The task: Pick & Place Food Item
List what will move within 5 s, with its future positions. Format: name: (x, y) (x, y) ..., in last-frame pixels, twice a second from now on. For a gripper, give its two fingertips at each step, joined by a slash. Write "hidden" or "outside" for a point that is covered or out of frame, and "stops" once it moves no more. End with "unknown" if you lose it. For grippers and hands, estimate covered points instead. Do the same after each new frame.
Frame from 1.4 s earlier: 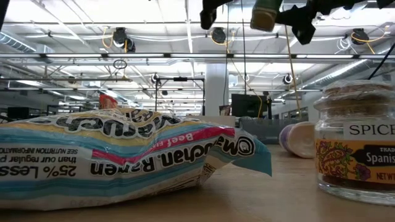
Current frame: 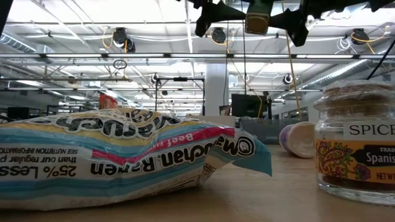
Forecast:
green spice bottle: (259, 12) (256, 8) (254, 4) (249, 0) (229, 0) (207, 1) (208, 9) (209, 9) (209, 11) stops
robot's left gripper: (245, 23)/(250, 9) (246, 20)/(252, 1) (252, 13)/outside (253, 6)/outside outside (207, 8)/outside (206, 23)/(207, 7) (208, 23)/(211, 6) (206, 26)/(208, 10) stops
robot's right gripper: outside/(260, 14) outside/(260, 9) outside outside outside outside outside outside/(221, 5) outside/(212, 1) outside outside

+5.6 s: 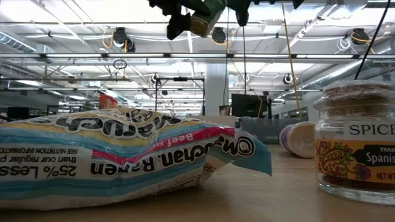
green spice bottle: (207, 14) (209, 12) (210, 10) (206, 9) (204, 11) (205, 12) (206, 11) (209, 15) (213, 22) (207, 39) (198, 64)
robot's left gripper: (205, 29)/(207, 14) (204, 31)/(207, 16) (210, 21)/(212, 4) (205, 22)/(206, 5) (204, 27)/(206, 9) (204, 27)/(206, 9) (204, 27)/(207, 8) (209, 31)/(214, 0) (197, 10)/outside outside outside
robot's right gripper: outside outside/(212, 9) outside/(211, 20) outside/(210, 8) outside/(210, 15) outside/(209, 14) outside/(208, 10) outside/(208, 9) (217, 2)/(215, 15) (210, 25)/(212, 34) (195, 55)/(199, 62)

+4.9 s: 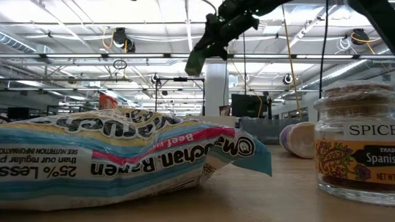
green spice bottle: (198, 58) (199, 91) (197, 106) (194, 110) (190, 115) (190, 120) (190, 122) stops
robot's left gripper: outside outside (159, 8)/outside (159, 14)/outside (159, 15)/outside (158, 16)/outside (158, 18)/outside (158, 18)/outside (158, 18)/outside (164, 23)/(165, 2) (168, 21)/outside
robot's right gripper: (196, 48)/(199, 56) (193, 83)/(198, 87) (196, 105)/(201, 108) (195, 109)/(200, 111) (186, 105)/(191, 106) (183, 115)/(188, 115) (181, 112)/(187, 113) (183, 114)/(189, 115) (183, 115)/(189, 116) (184, 118)/(191, 119) (180, 113)/(188, 114)

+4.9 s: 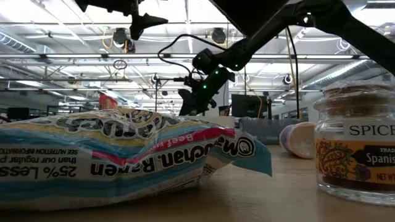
robot's left gripper: (168, 21)/outside (167, 20)/outside (145, 15)/outside (115, 23)/outside (106, 57)/(103, 26) (98, 96)/(107, 65) (67, 115)/(81, 81) (20, 92)/(4, 66) outside outside outside
robot's right gripper: (180, 114)/(188, 115) (180, 95)/(189, 96) (191, 50)/(199, 57) (170, 17)/(175, 36) (174, 5)/(178, 29) outside outside outside outside outside outside

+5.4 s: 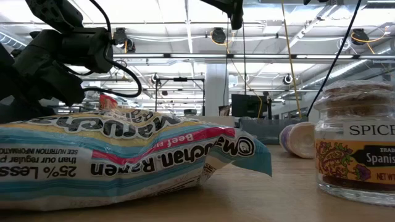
robot's left gripper: outside outside (2, 120)/(2, 119) (72, 90)/(72, 90) (81, 95)/(80, 94) (86, 115)/(77, 103) (88, 133)/(76, 117) (90, 143)/(80, 126) (82, 136)/(79, 128) (82, 133)/(82, 133) (109, 105)/(109, 105)
robot's right gripper: outside outside outside outside outside outside/(195, 2) outside/(195, 4) outside/(195, 4) outside/(196, 7) stops

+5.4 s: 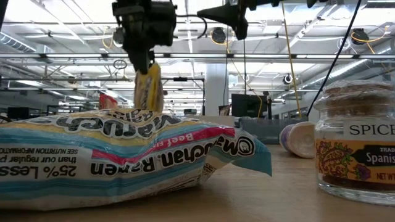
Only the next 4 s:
yellow ramen packet: (149, 95) (170, 71) (187, 53) (189, 50) (190, 50) (193, 52) (195, 49) (195, 42) (195, 39)
robot's left gripper: (139, 72)/(139, 72) (169, 44)/(169, 44) (184, 24)/(184, 24) (187, 19)/(187, 19) (187, 19)/(187, 19) (190, 22)/(189, 16) (187, 25)/(185, 7) (184, 25)/(181, 8) (183, 26)/(179, 8)
robot's right gripper: outside/(197, 14) (200, 23)/(209, 38) (195, 14)/(203, 31) (196, 14)/(200, 25) (198, 20)/(198, 20) (197, 20)/(197, 20) (197, 17)/(197, 17) (196, 7)/(196, 7) (195, 1)/(195, 1)

